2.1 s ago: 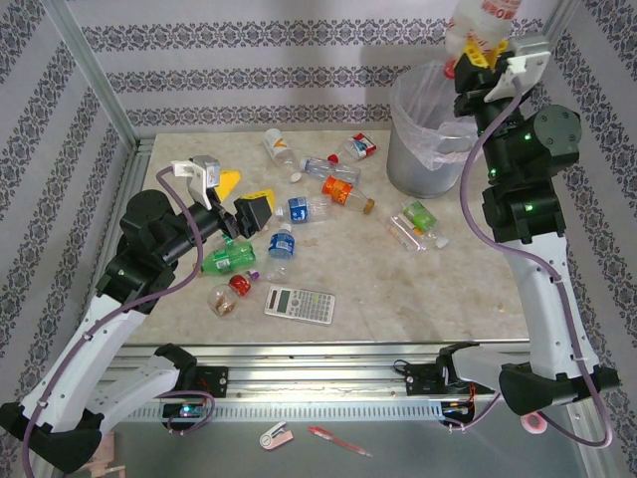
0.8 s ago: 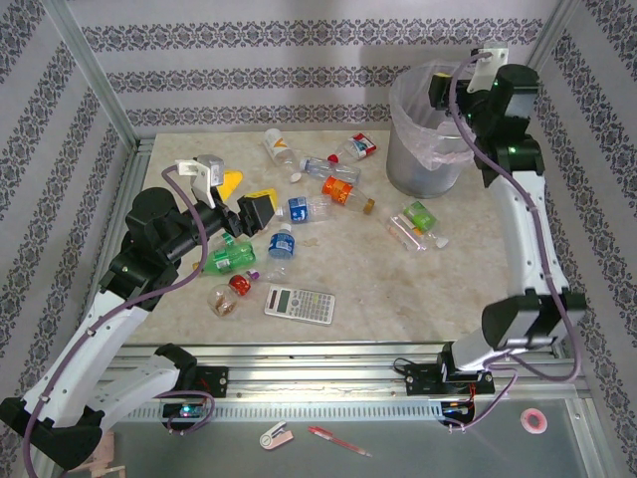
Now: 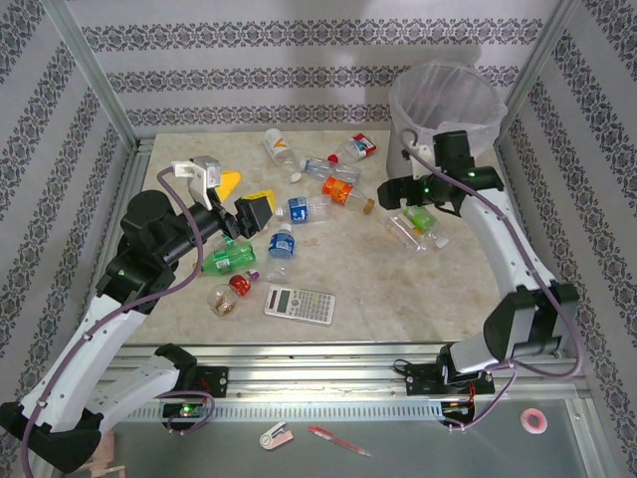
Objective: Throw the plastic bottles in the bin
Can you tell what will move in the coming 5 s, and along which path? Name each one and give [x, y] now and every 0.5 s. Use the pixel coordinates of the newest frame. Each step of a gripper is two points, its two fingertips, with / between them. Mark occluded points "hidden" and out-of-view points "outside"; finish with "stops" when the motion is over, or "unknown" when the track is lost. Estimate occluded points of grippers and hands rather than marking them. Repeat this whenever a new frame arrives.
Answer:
clear bottle with pale label: [405, 232] [405, 232] [405, 232] [402, 234] [400, 234] [400, 234] [405, 220] [421, 161] [437, 102] [450, 64] [461, 48]
robot's right gripper: [383, 196]/[414, 190] [384, 236]/[412, 226] [386, 239]/[412, 229] [379, 241]/[403, 231] [377, 243]/[396, 236] [378, 243]/[394, 238] [384, 238]/[400, 233] [386, 205]/[402, 200] [413, 135]/[432, 129] [443, 78]/[467, 71] [453, 54]/[477, 50]

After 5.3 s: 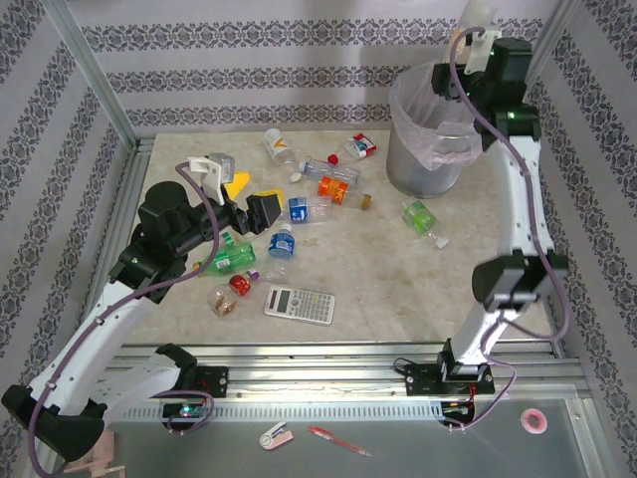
clear bottle with blue label: [280, 254] [280, 254] [280, 254] [280, 254] [280, 254] [280, 254] [280, 254] [280, 254] [280, 255] [284, 252] [301, 247]
robot's left gripper: [251, 176]/[281, 192] [250, 174]/[281, 190] [250, 174]/[281, 191] [251, 175]/[281, 193] [251, 175]/[281, 193] [260, 196]/[290, 206] [262, 230]/[295, 231] [267, 246]/[296, 249] [269, 255]/[294, 258] [276, 256]/[295, 259] [298, 225]/[315, 230]
robot's right gripper: [442, 68]/[468, 68] [427, 104]/[463, 104] [411, 143]/[445, 143] [404, 186]/[436, 186] [403, 201]/[435, 199] [395, 210]/[426, 207] [388, 205]/[420, 198] [384, 208]/[416, 201] [385, 217]/[417, 210] [383, 214]/[415, 208] [379, 196]/[406, 197]

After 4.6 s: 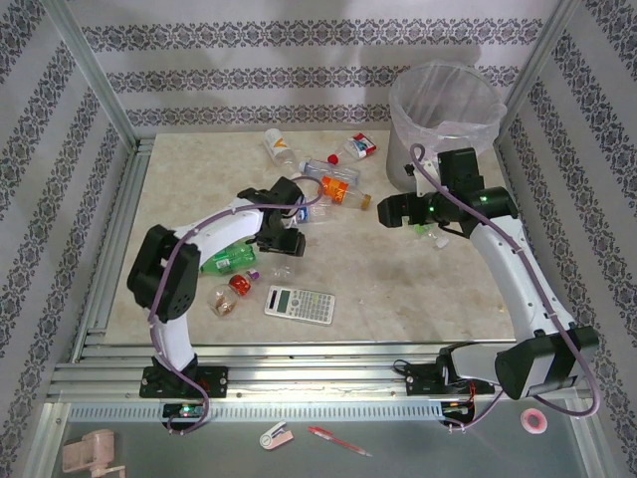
clear bottle with blue label: [285, 251] [305, 246] [325, 240] [342, 236] [344, 238] [345, 236] [349, 221] [422, 143] [486, 74] [512, 50] hidden
robot's left gripper: [278, 251]/[297, 253] [303, 225]/[319, 230] [328, 230]/[341, 238] [339, 235]/[350, 246] [341, 235]/[352, 245] [341, 236]/[352, 247] [335, 222]/[357, 245] [322, 213]/[346, 237] [317, 212]/[342, 236] [307, 203]/[333, 231] [285, 188]/[316, 216]
robot's right gripper: [382, 212]/[414, 207] [375, 193]/[399, 195] [354, 195]/[369, 198] [349, 198]/[361, 201] [342, 205]/[351, 208] [343, 206]/[347, 208] [352, 190]/[357, 191] [418, 118]/[426, 119] [508, 48]/[521, 50] [521, 34]/[535, 35] [450, 81]/[475, 87]

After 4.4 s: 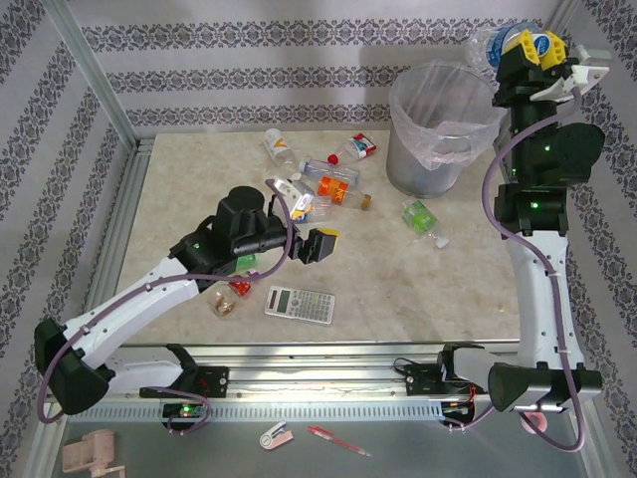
red-label bottle with purple cap: [231, 294] [231, 294] [231, 294] [231, 294] [231, 294] [231, 294] [231, 294] [232, 295] [239, 286] [248, 275] [267, 244]
robot's left gripper: [312, 208]/[337, 234] [289, 186]/[319, 216] [274, 203]/[308, 223] [261, 229]/[296, 239] [244, 269]/[278, 278] [227, 274]/[259, 285] [216, 279]/[250, 289] [207, 303]/[240, 310] [213, 308]/[241, 312] [227, 292]/[253, 294] [250, 262]/[273, 267]
robot's right gripper: [526, 33]/[540, 35] [466, 63]/[485, 67] [446, 74]/[483, 77] [425, 88]/[463, 86] [420, 106]/[457, 102] [416, 123]/[454, 118] [411, 130]/[447, 124] [408, 134]/[444, 128] [405, 137]/[440, 131] [405, 144]/[440, 138] [404, 143]/[437, 140]

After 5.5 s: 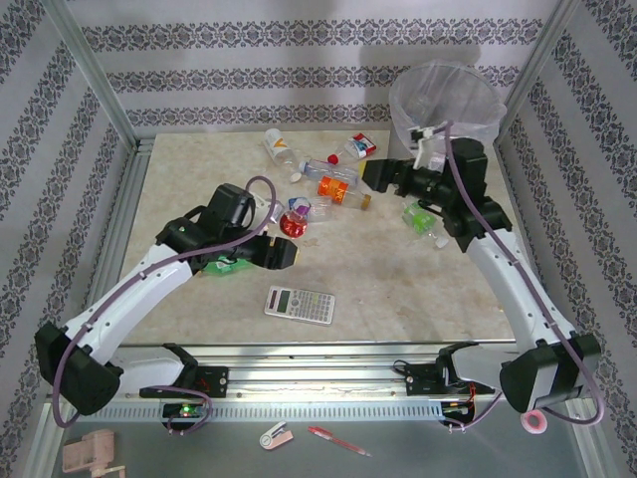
red-label bottle with purple cap: [290, 229] [301, 226] [302, 227] [304, 228] [304, 226] [339, 204] [389, 147] [422, 100] [454, 65] [472, 45] [469, 39]
robot's left gripper: [274, 248]/[295, 255] [286, 245]/[305, 253] [289, 245]/[308, 253] [292, 247]/[310, 255] [288, 241]/[314, 254] [277, 222]/[305, 239] [277, 215]/[306, 233] [270, 212]/[299, 231] [266, 209]/[295, 229] [267, 207]/[296, 226] [270, 206]/[299, 224]
robot's right gripper: [361, 165]/[382, 165] [313, 201]/[326, 197] [305, 210]/[314, 206] [306, 209]/[311, 207] [306, 207]/[310, 205] [334, 188]/[341, 186] [394, 127]/[405, 123] [418, 92]/[431, 87] [452, 63]/[468, 58] [474, 51]/[493, 45] [463, 44]/[481, 39]

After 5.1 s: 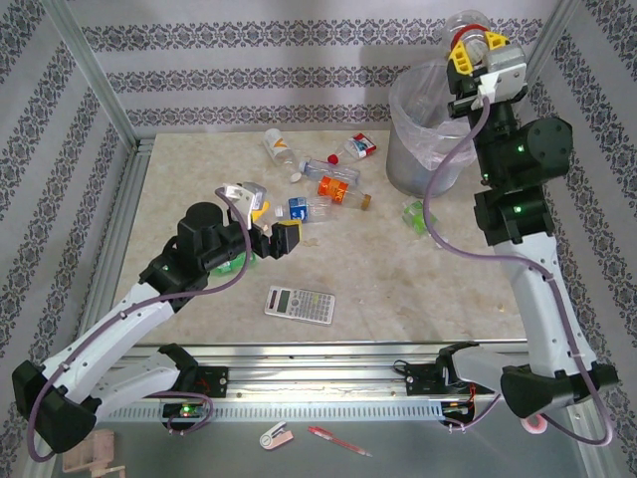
robot's left gripper: [270, 205]/[300, 223] [274, 193]/[305, 210] [262, 193]/[296, 205] [231, 208]/[268, 205] [209, 224]/[247, 217] [212, 236]/[250, 234] [203, 254]/[240, 248] [200, 259]/[235, 249] [206, 254]/[238, 250] [212, 259]/[242, 256] [214, 272]/[243, 268]
robot's right gripper: [463, 43]/[481, 38] [428, 99]/[449, 97] [427, 71]/[466, 66] [407, 84]/[446, 72] [397, 102]/[434, 89] [396, 106]/[433, 93] [395, 112]/[432, 99] [395, 112]/[431, 99] [394, 113]/[431, 99] [392, 115]/[429, 100] [389, 116]/[424, 101]

